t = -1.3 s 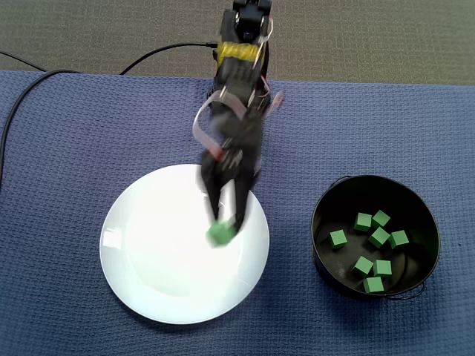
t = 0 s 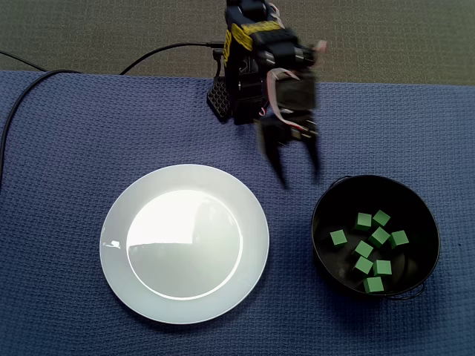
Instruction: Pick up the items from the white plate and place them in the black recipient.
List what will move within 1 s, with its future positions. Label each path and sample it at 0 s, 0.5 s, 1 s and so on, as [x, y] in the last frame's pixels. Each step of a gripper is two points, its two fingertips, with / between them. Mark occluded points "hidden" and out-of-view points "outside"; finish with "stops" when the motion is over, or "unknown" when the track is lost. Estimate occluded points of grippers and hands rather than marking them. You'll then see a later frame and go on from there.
gripper: [289, 193]/[303, 191] [236, 184]/[236, 184] [233, 159]/[237, 159]

